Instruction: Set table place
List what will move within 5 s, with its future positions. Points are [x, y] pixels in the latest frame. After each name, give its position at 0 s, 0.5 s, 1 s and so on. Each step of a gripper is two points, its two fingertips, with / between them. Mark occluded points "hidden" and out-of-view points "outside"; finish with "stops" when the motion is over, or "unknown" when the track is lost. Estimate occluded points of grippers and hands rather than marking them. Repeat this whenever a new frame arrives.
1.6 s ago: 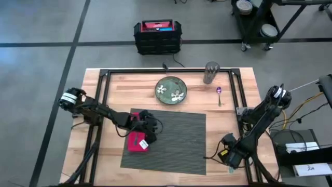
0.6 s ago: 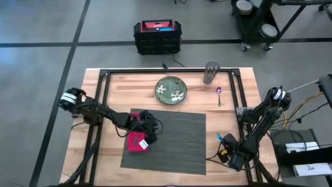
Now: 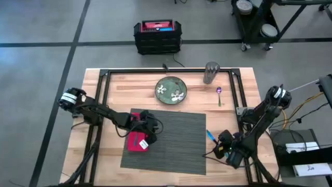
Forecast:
iridescent blue table knife: [218, 145] [218, 145] [219, 145] [219, 144] [215, 143] [213, 143] stops
gray ribbed placemat: [166, 141] [166, 141] [166, 141] [165, 141] [157, 140] stops
folded red napkin with white tag: [139, 132] [139, 132] [139, 132] [139, 132] [131, 132] stops
iridescent metal fork: [137, 133] [137, 133] [138, 133] [137, 133] [129, 133] stops
left gripper: [155, 128]/[155, 130] [160, 131]/[160, 134] [165, 134]/[165, 136] [165, 134]/[165, 137] [158, 134]/[158, 136] [175, 132]/[175, 136] [194, 130]/[194, 138] [198, 130]/[198, 138] [201, 131]/[198, 139] stops
right gripper: [217, 145]/[220, 143] [217, 146]/[220, 144] [217, 146]/[220, 144] [217, 145]/[220, 142] [213, 145]/[218, 142] [208, 142]/[214, 136] [204, 139]/[208, 132] [205, 138]/[208, 133] stops

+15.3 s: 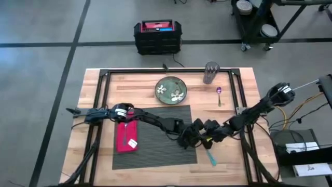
iridescent blue table knife: [206, 148] [206, 150] [206, 150] [206, 150] [206, 150] [206, 150] [205, 150] [204, 149] [211, 138] [212, 135] [208, 139]
right gripper: [200, 138]/[201, 134] [201, 138]/[202, 133] [201, 137]/[203, 132] [200, 137]/[202, 131] [200, 138]/[201, 132] [200, 139]/[202, 133] [202, 145]/[204, 141] [203, 150]/[206, 148] [210, 143]/[213, 141] [211, 142]/[214, 139] [209, 145]/[213, 138]

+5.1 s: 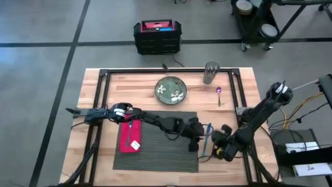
left gripper: [206, 134]/[206, 138] [208, 130]/[207, 132] [208, 130]/[207, 132] [208, 129]/[208, 132] [208, 129]/[208, 132] [208, 129]/[208, 132] [208, 129]/[208, 132] [208, 129]/[207, 133] [208, 127]/[207, 135] [195, 127]/[195, 135] [175, 137]/[176, 143]
right gripper: [209, 145]/[213, 137] [210, 139]/[213, 131] [210, 139]/[213, 131] [209, 138]/[211, 130] [206, 136]/[207, 129] [206, 134]/[207, 128] [206, 133]/[207, 129] [206, 132]/[208, 130] [207, 132]/[209, 130] [205, 136]/[208, 134] [204, 138]/[206, 136]

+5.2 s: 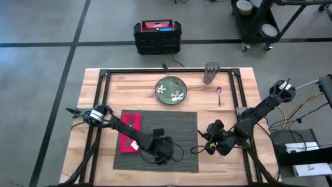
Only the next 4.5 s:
iridescent blue table knife: [211, 143] [208, 143] [197, 144] [187, 146] [186, 145] [194, 142] [197, 137] [197, 133] [198, 133] [195, 128]
gray ribbed placemat: [157, 141] [163, 142] [164, 142] [164, 141] [167, 141] [181, 140] [184, 140] [185, 138] [180, 135] [175, 132]
folded red napkin with white tag: [130, 133] [135, 134] [136, 134] [136, 134] [140, 135] [155, 144] [158, 146] [159, 145] [154, 140] [148, 136]
iridescent metal fork: [129, 133] [135, 134] [135, 134] [135, 134] [136, 133] hidden hidden [158, 143] [153, 139] [148, 136]
left gripper: [167, 144]/[169, 149] [171, 144]/[172, 149] [169, 143]/[171, 147] [168, 141]/[170, 145] [166, 140]/[167, 144] [166, 140]/[167, 144] [165, 143]/[166, 147] [159, 156]/[159, 160] [152, 155]/[153, 158] [146, 152]/[147, 154]
right gripper: [204, 139]/[206, 137] [201, 139]/[203, 137] [194, 139]/[195, 137] [186, 139]/[187, 137] [184, 138]/[184, 135] [187, 135]/[188, 133] [190, 133]/[193, 128] [191, 131]/[195, 125] [192, 130]/[196, 125] [189, 122]/[194, 116]

